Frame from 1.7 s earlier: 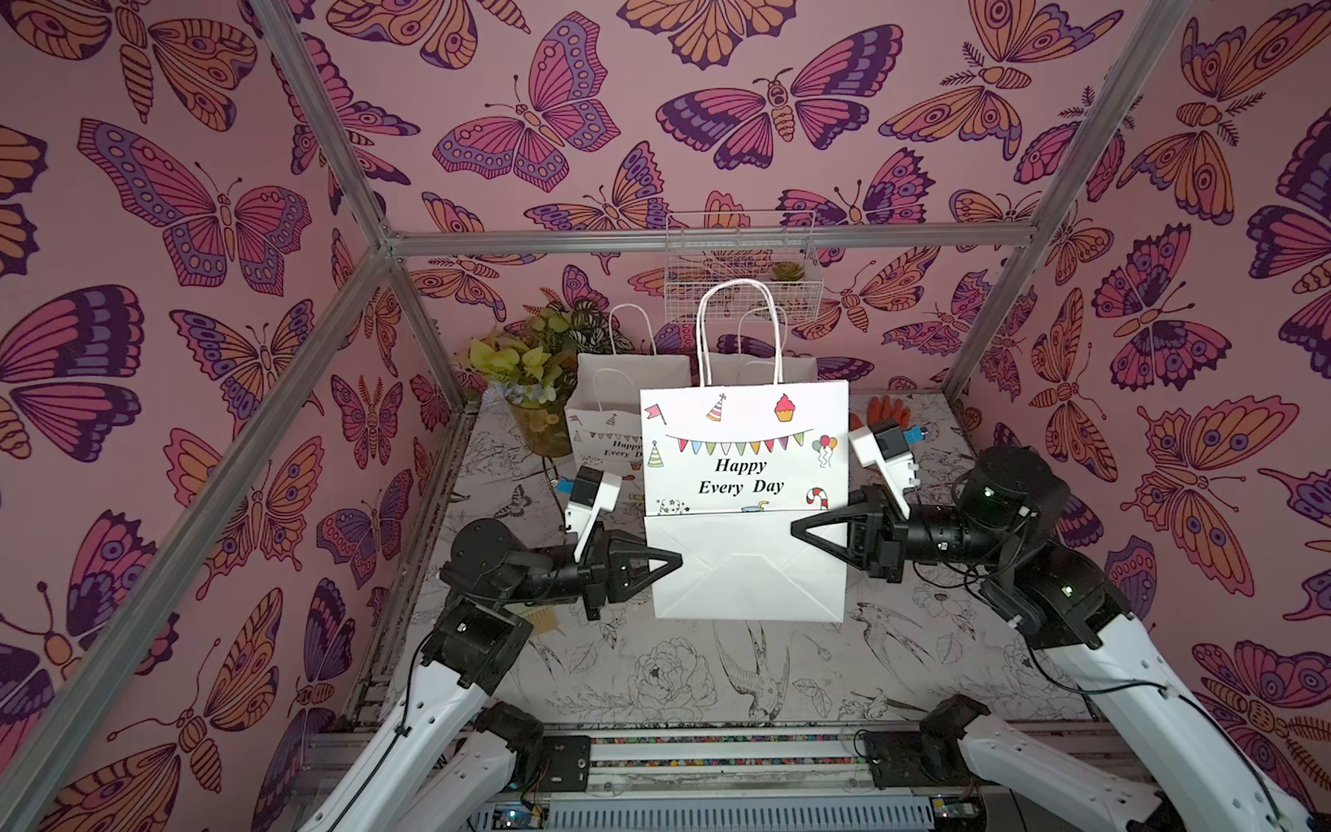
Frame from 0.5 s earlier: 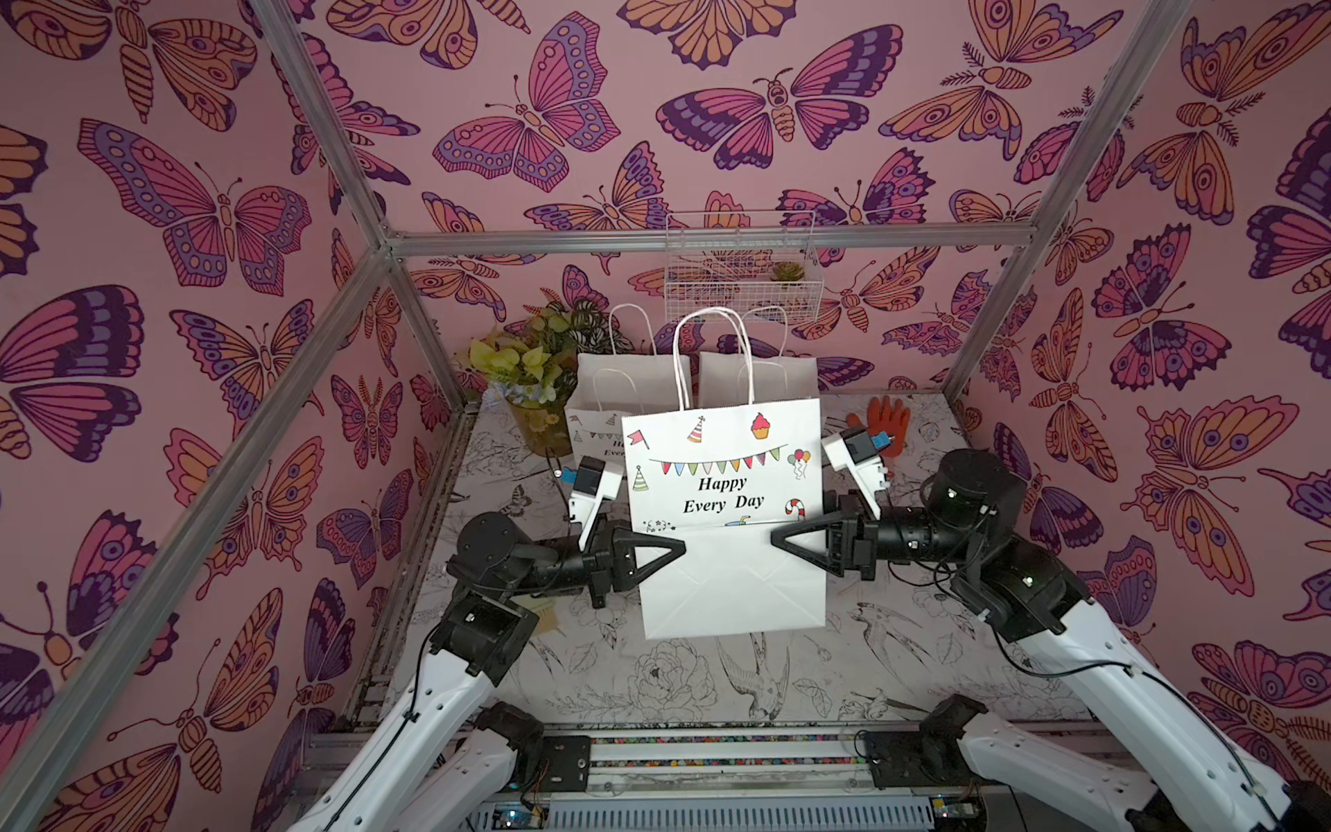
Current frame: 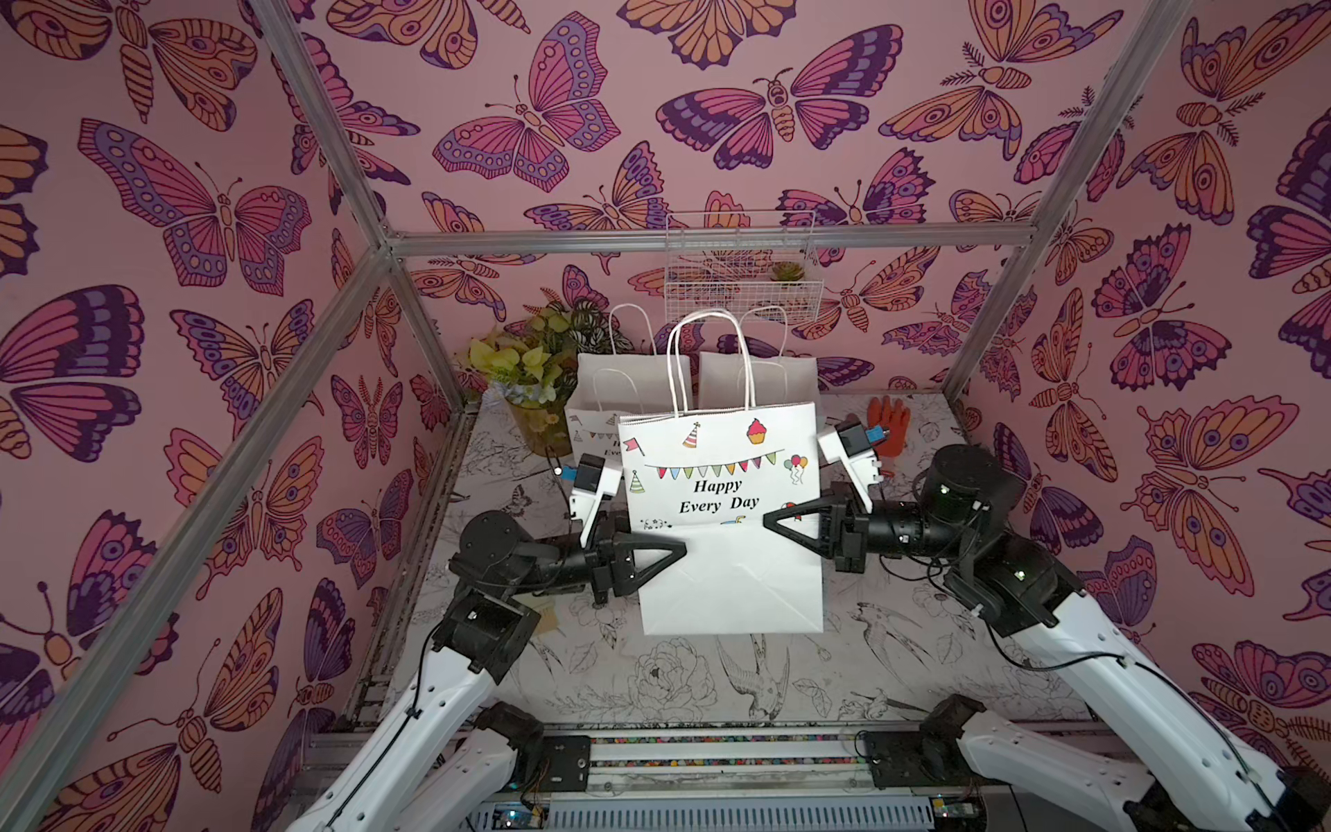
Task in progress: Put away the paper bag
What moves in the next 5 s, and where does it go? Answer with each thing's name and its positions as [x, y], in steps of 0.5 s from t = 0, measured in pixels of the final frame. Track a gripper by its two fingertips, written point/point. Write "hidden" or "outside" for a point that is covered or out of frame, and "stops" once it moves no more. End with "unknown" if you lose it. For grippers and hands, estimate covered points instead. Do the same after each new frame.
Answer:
white printed paper gift bag: [724, 520] [724, 526] [724, 531] [724, 532] [724, 532] [724, 532] [722, 529] [724, 530] [733, 538] [738, 547] [741, 553]
robot's right gripper: [764, 520]/[764, 519] [767, 528]/[769, 521] [769, 515]/[770, 512] [769, 495]/[770, 494] [762, 485]/[770, 473] [771, 461]/[778, 449] [768, 525]/[771, 505] [764, 523]/[764, 522] [776, 530]/[777, 529] [779, 534]/[780, 533] [781, 544]/[782, 543]

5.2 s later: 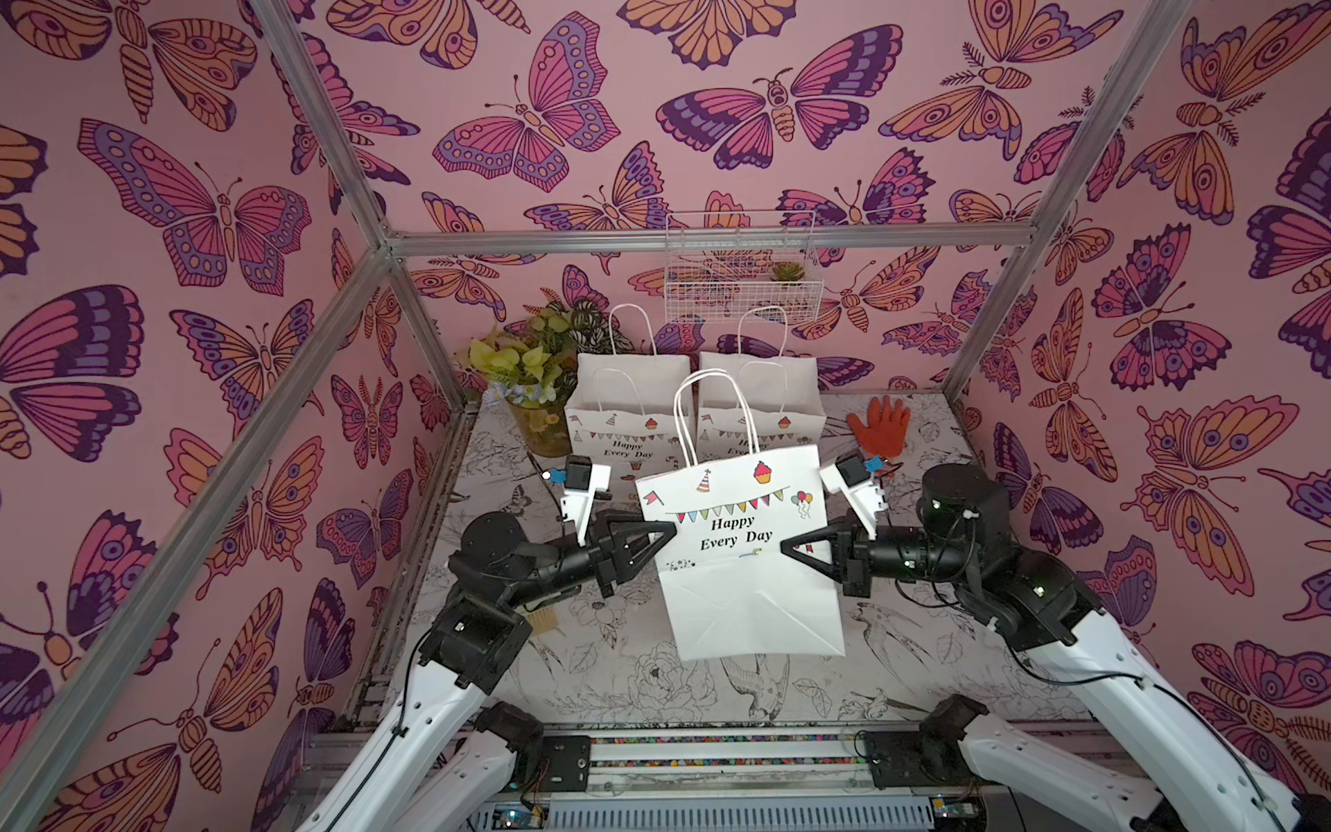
white printed paper gift bag: [742, 555] [747, 566] [751, 572] [753, 564] [753, 553] [747, 540] [737, 537] [708, 564] [669, 605] [644, 612] [639, 602]
robot's left gripper: [670, 521]/[674, 528] [666, 514]/[667, 515] [662, 513]/[662, 514] [667, 518]/[676, 532] [673, 525]/[682, 551] [691, 546]/[694, 566] [696, 553]/[696, 554] [673, 554]/[674, 554] [641, 608]/[642, 608] [624, 605]/[626, 604] [610, 598]/[611, 597]
robot's right gripper: [782, 547]/[782, 546] [785, 556]/[785, 555] [786, 563]/[787, 562] [790, 557]/[791, 556] [791, 549]/[791, 548] [789, 529]/[789, 528] [783, 530]/[786, 524] [783, 559]/[814, 541] [817, 552]/[861, 539] [825, 550]/[870, 539] [833, 551]/[880, 545]

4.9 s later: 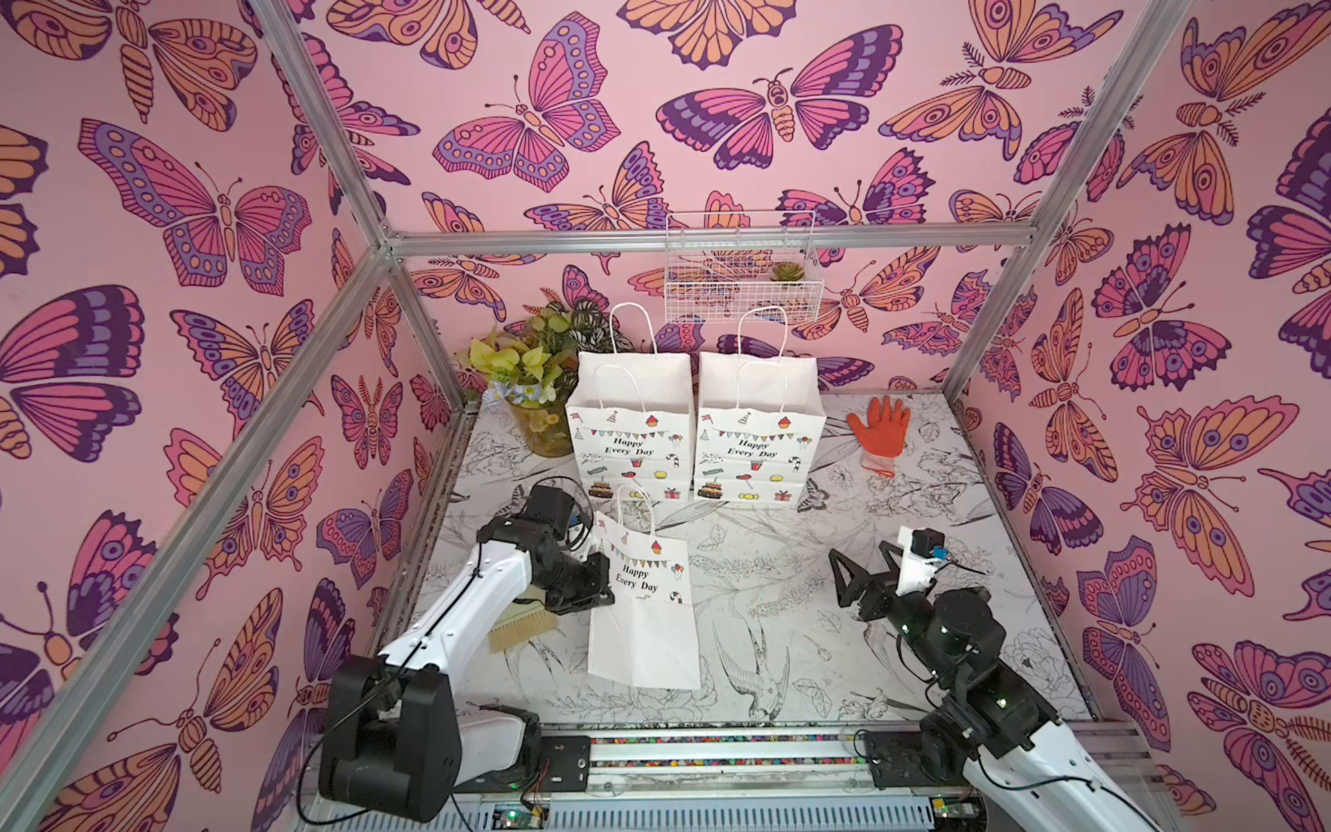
robot's left gripper: [611, 600]/[613, 600] [599, 594]/[602, 593] [580, 601]/[599, 593] [566, 601]/[593, 590] [561, 536]/[588, 526] [575, 517]/[602, 512] [547, 531]/[576, 530] [549, 531]/[578, 530] [552, 530]/[581, 529] [553, 530]/[581, 528] [570, 526]/[600, 526]
robot's right gripper: [832, 552]/[879, 545] [833, 551]/[880, 545] [833, 551]/[880, 546] [833, 551]/[880, 546] [822, 554]/[857, 546] [749, 600]/[767, 592] [717, 618]/[728, 615] [696, 619]/[704, 617] [686, 613]/[695, 611] [681, 605]/[690, 603] [698, 584]/[724, 573]

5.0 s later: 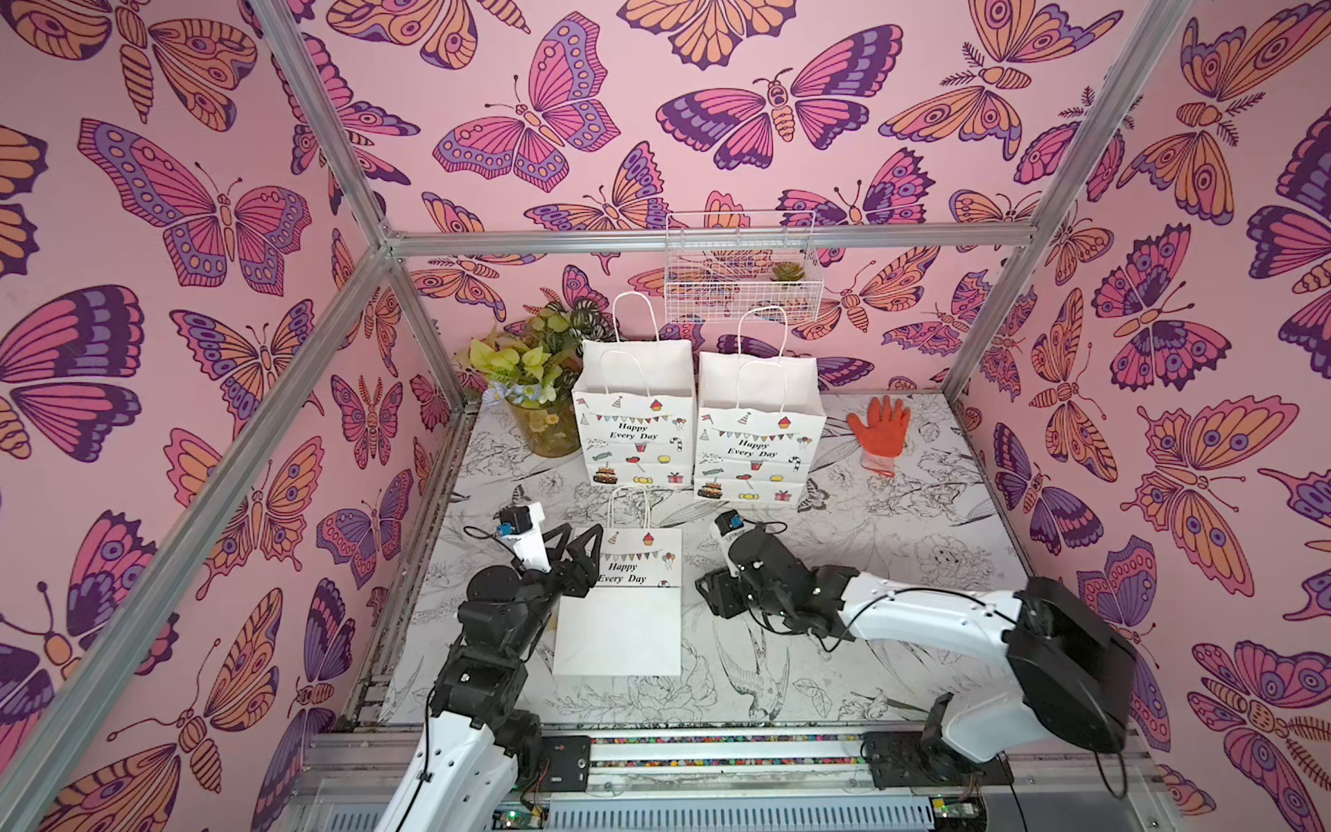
white printed paper gift bag: [759, 428] [759, 428] [759, 428] [759, 428] [758, 428] [753, 428] [751, 435] [772, 468] [769, 498] [743, 505] [739, 515]
robot's left gripper: [570, 526]/[600, 526] [650, 470]/[685, 485] [677, 466]/[711, 484] [690, 468]/[723, 485] [690, 468]/[724, 486] [692, 474]/[724, 493] [696, 478]/[728, 497] [651, 470]/[688, 491] [575, 498]/[608, 503] [604, 504]/[631, 516] [660, 516]/[679, 541]
robot's right gripper: [698, 584]/[724, 573] [754, 530]/[806, 507] [823, 487]/[876, 477] [790, 456]/[832, 443] [785, 438]/[822, 426] [787, 424]/[808, 417] [790, 420]/[791, 420] [818, 447]/[819, 447] [812, 471]/[813, 470] [809, 455]/[809, 454] [820, 435]/[819, 434]

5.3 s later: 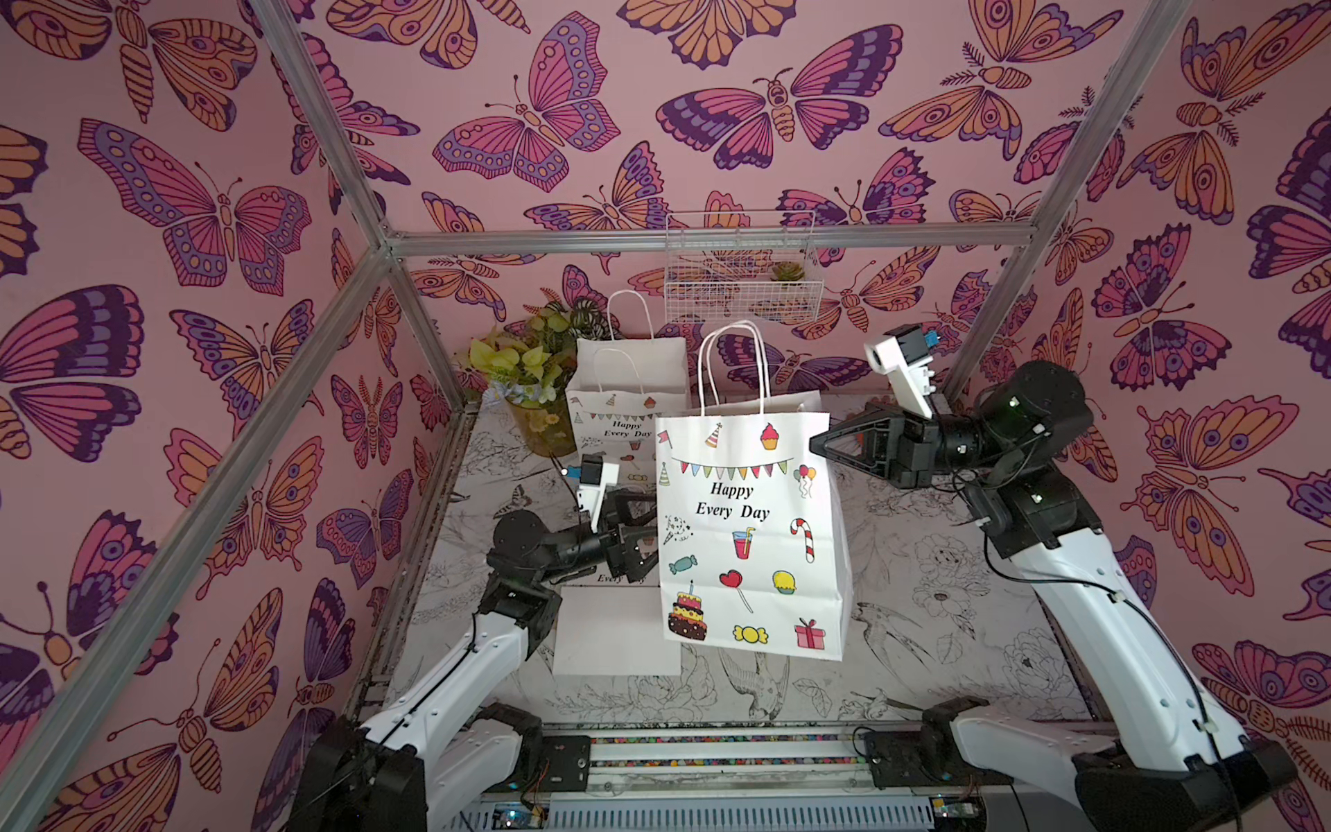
white printed paper gift bag: [751, 528] [725, 540] [716, 536] [719, 546] [725, 561] [734, 576] [737, 571] [742, 572] [742, 572] [742, 572] [736, 552]
robot's left gripper: [671, 502]/[683, 532] [669, 494]/[672, 532] [659, 500]/[662, 548] [661, 497]/[662, 541] [670, 498]/[672, 540] [671, 502]/[675, 544] [690, 510]/[696, 544] [697, 520]/[703, 537] [696, 520]/[702, 537] [698, 528]/[699, 530] [684, 503]/[684, 504]
robot's right gripper: [812, 444]/[811, 443] [808, 454]/[808, 454] [821, 455]/[821, 454] [827, 466]/[827, 465] [799, 494]/[800, 494] [808, 487]/[809, 486] [799, 490]/[800, 490] [799, 492]/[800, 491] [805, 495]/[806, 495] [804, 497]/[804, 496] [822, 527]/[858, 505]

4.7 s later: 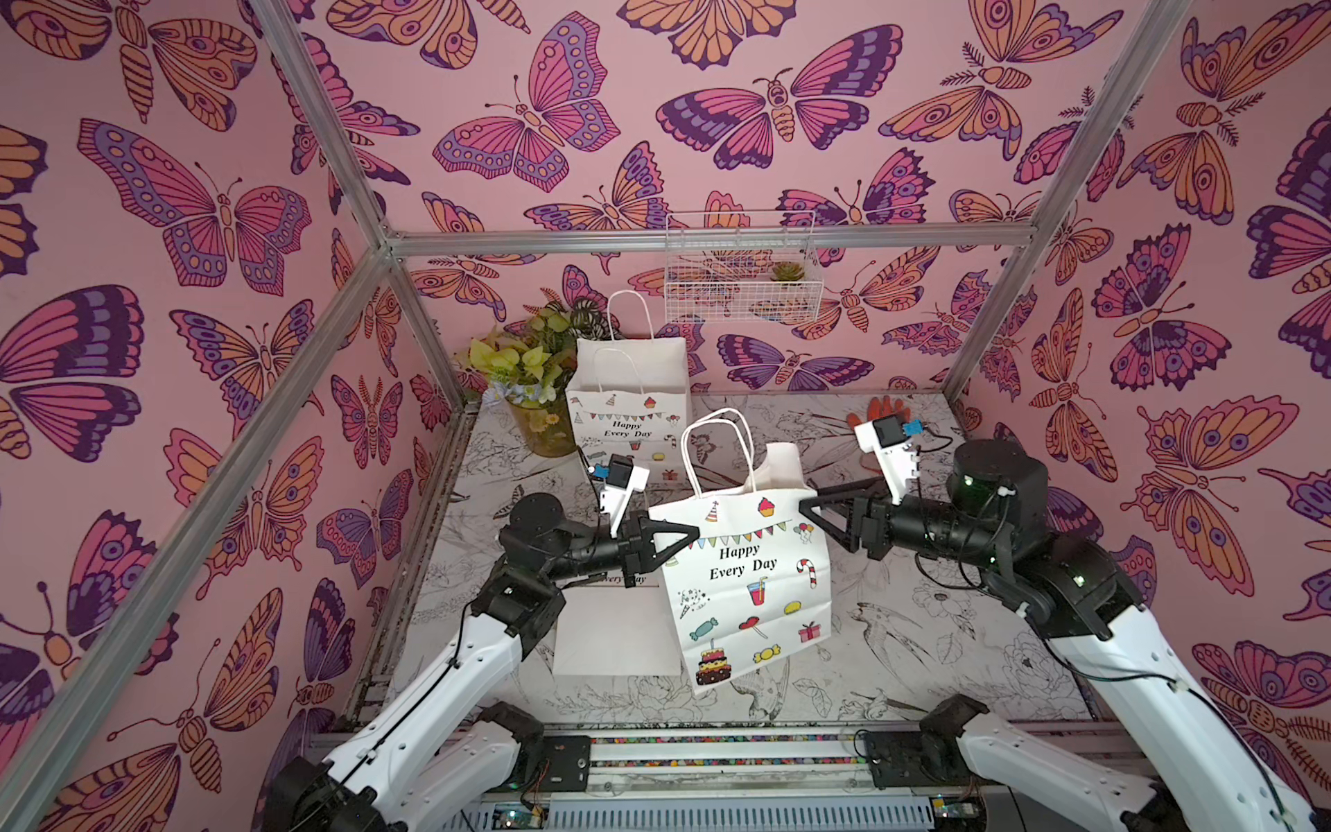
white printed paper gift bag: [742, 572] [732, 539] [726, 547] [723, 546] [728, 556] [732, 568] [729, 578] [721, 594] [723, 590] stops
robot's left gripper: [697, 531]/[697, 532] [687, 488]/[687, 489] [681, 483]/[681, 483] [679, 474]/[678, 475] [686, 479]/[685, 480] [690, 488]/[689, 488] [690, 492]/[689, 492] [685, 505]/[684, 506] stops
robot's right gripper: [801, 506]/[817, 495] [830, 535]/[870, 515] [811, 573]/[842, 553] [797, 587]/[815, 563] [789, 589]/[802, 563] [794, 571]/[806, 539] [793, 546]/[800, 518] [814, 577]/[798, 543] [790, 541]/[784, 526] [773, 533]/[773, 522] [759, 525]/[759, 522]

